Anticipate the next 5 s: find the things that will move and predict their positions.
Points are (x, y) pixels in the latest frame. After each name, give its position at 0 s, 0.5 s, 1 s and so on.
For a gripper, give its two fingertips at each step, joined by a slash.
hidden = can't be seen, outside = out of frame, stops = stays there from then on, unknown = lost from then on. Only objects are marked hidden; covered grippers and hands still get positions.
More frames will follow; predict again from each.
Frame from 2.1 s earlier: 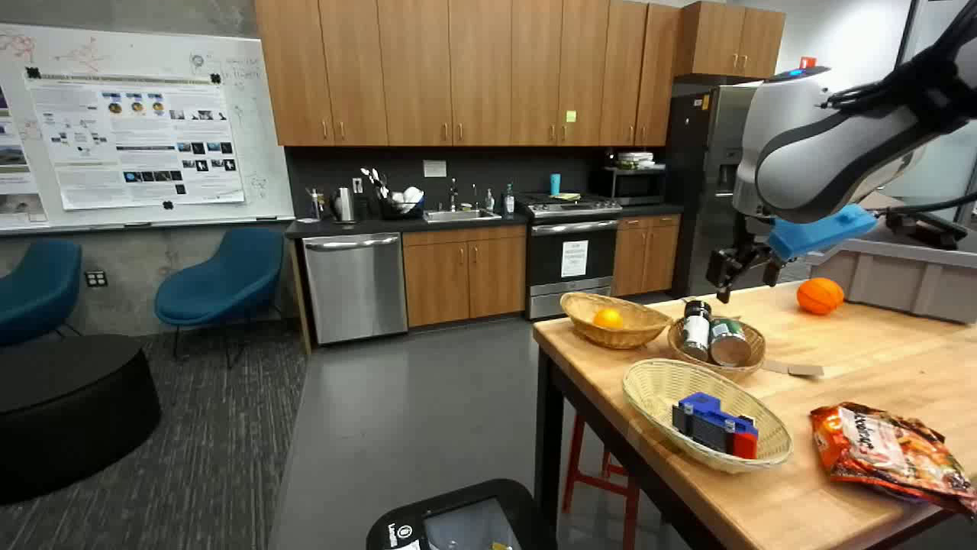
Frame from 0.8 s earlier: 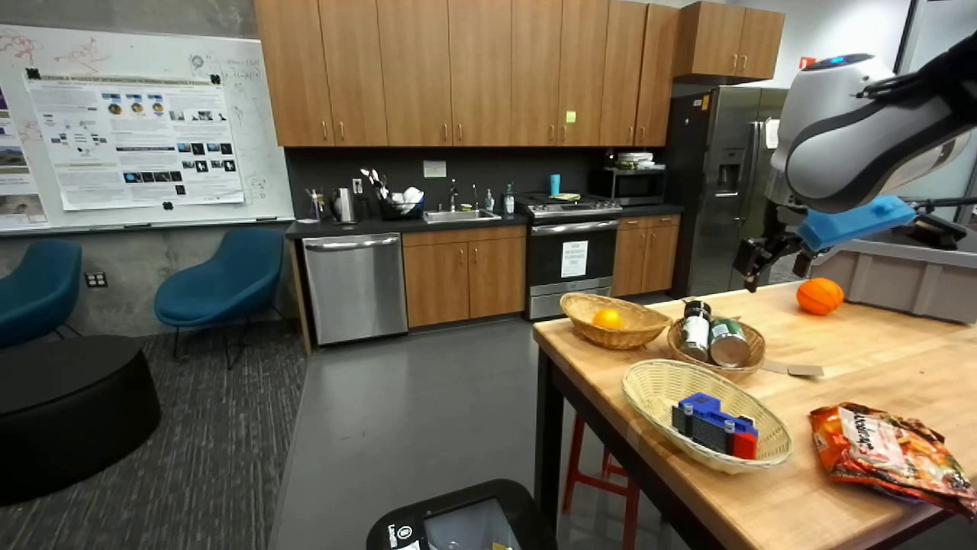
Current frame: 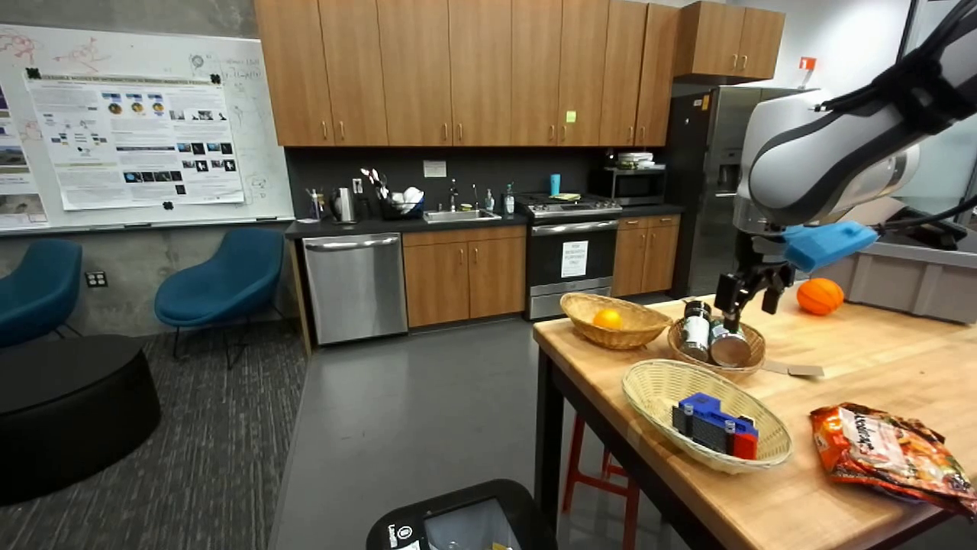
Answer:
gripper: (766, 314)/(731, 331) (788, 318)/(757, 341) (781, 306)/(751, 329) (767, 312)/(738, 333) (747, 317)/(721, 336) (744, 287)/(713, 304) (707, 225)/(677, 243) (630, 196)/(603, 215) (650, 208)/(625, 228) (663, 213)/(636, 231) (605, 227)/(578, 241)

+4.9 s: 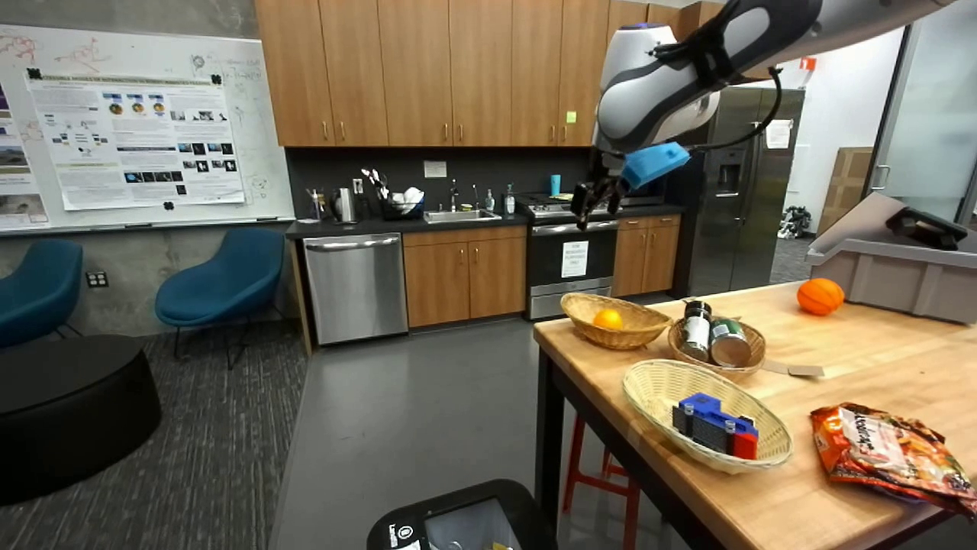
gripper: (611, 215)/(584, 229) (623, 250)/(598, 264) (624, 263)/(599, 276) (611, 282)/(586, 296) (623, 296)/(597, 311) (622, 306)/(596, 319) (616, 307)/(588, 318) (614, 317)/(586, 328) (614, 318)/(587, 330) (630, 303)/(602, 315) (626, 304)/(597, 315)

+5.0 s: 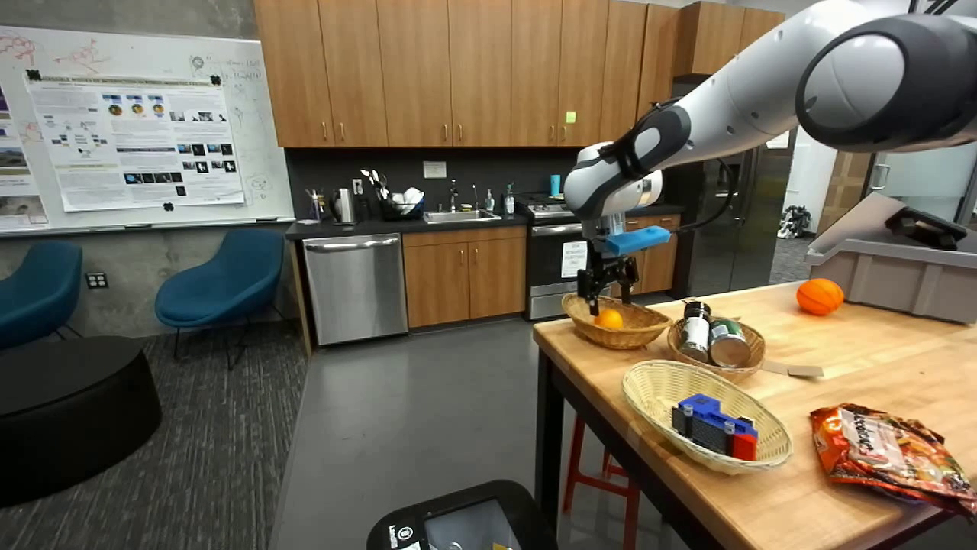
small orange fruit: (608, 321) (608, 321) (608, 321) (603, 319) (619, 286) (662, 243) (707, 253) (757, 292) (798, 331) (819, 364) (833, 378)
gripper: (626, 304)/(597, 315) (621, 314)/(591, 323) (620, 324)/(589, 332) (613, 327)/(593, 332) (624, 295)/(605, 302) (674, 243)/(653, 250) (719, 257)/(695, 264) (775, 300)/(745, 307) (820, 335)/(786, 341) (836, 341)/(793, 347) (846, 335)/(786, 344)

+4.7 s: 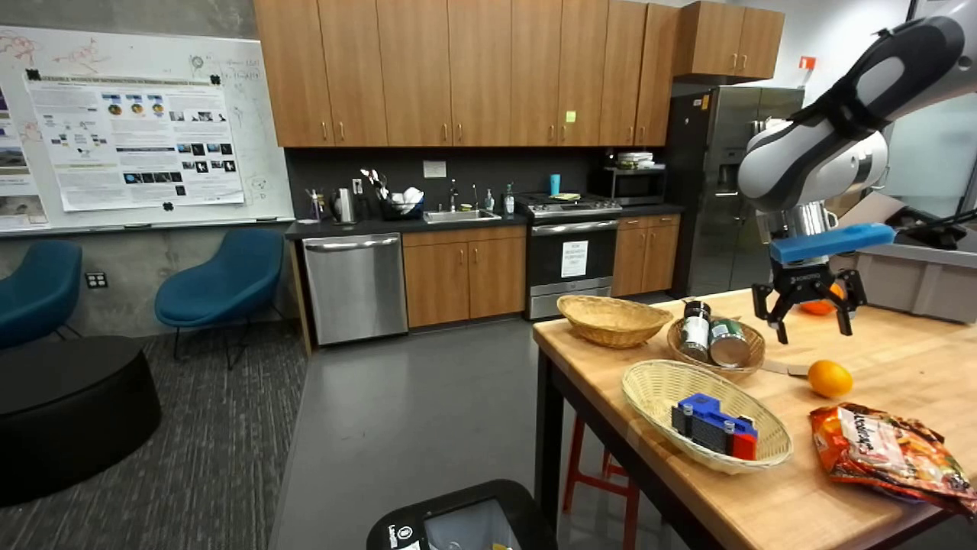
gripper: (844, 337)/(787, 345) (844, 333)/(785, 342) (809, 280)/(756, 290) (793, 255)/(743, 266) (792, 256)/(742, 267) (793, 257)/(743, 268) (798, 266)/(747, 276) (811, 266)/(761, 274) (847, 269)/(795, 278) stops

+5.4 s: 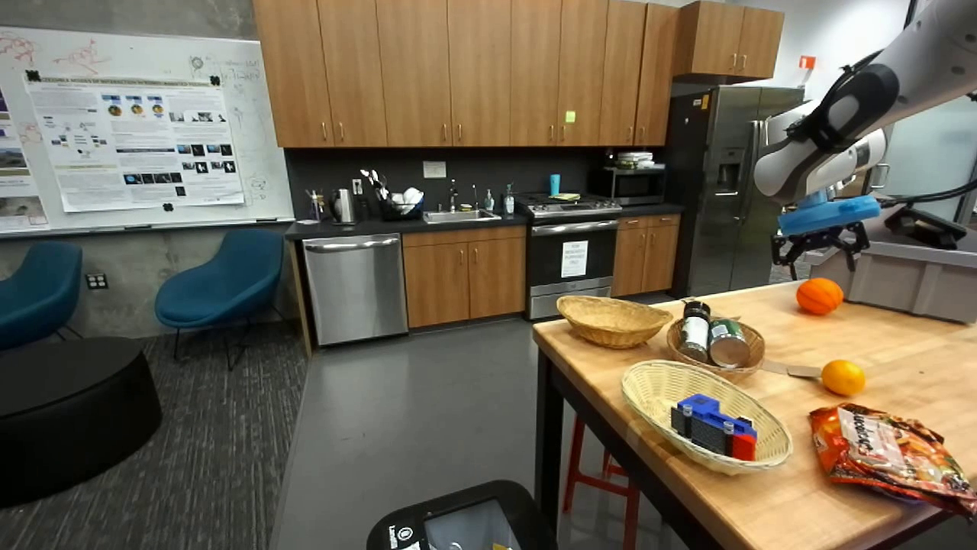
orange plush pumpkin: (820, 296) (820, 296) (819, 295) (817, 291) (815, 289) (820, 289) (818, 284) (814, 277) (786, 255) (745, 232) (717, 229)
gripper: (850, 271)/(798, 279) (845, 276)/(794, 283) (856, 277)/(810, 285) (846, 261)/(804, 271) (826, 262)/(787, 272) (838, 273)/(798, 284) (833, 278)/(808, 285) (828, 271)/(807, 277) (799, 246)/(780, 252) (756, 218)/(739, 224) (722, 218)/(707, 223)

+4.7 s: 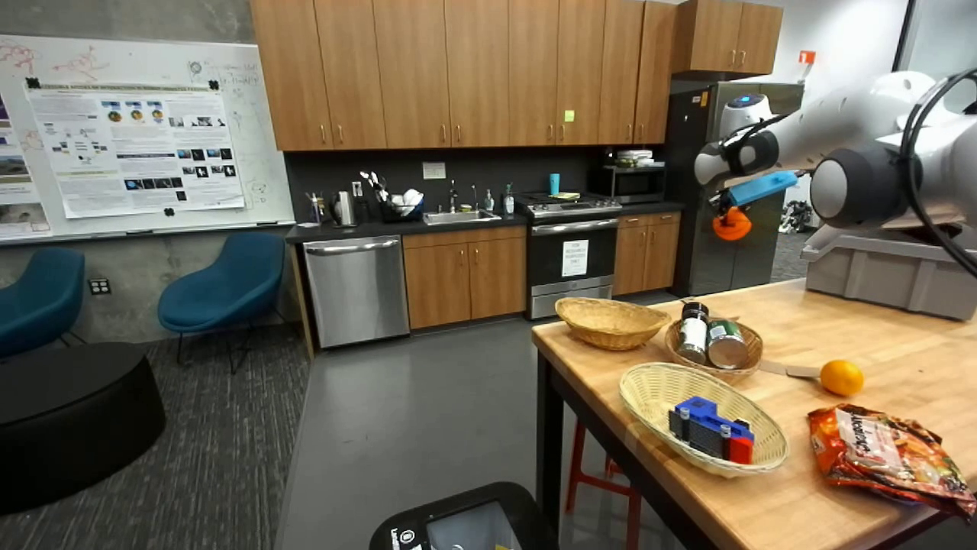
orange plush pumpkin: (731, 225) (710, 231) (708, 249) (714, 259) (701, 251) (659, 239) (645, 243) (647, 252) (638, 262) (630, 280) (623, 298)
gripper: (742, 215)/(726, 221) (716, 221)/(702, 227) (711, 239)/(699, 244) (723, 255)/(714, 261) (714, 242)/(710, 252) (656, 229)/(655, 240) (649, 234)/(649, 245) (650, 242)/(653, 252) (634, 251)/(638, 261) (620, 281)/(626, 292) (619, 298)/(623, 309)

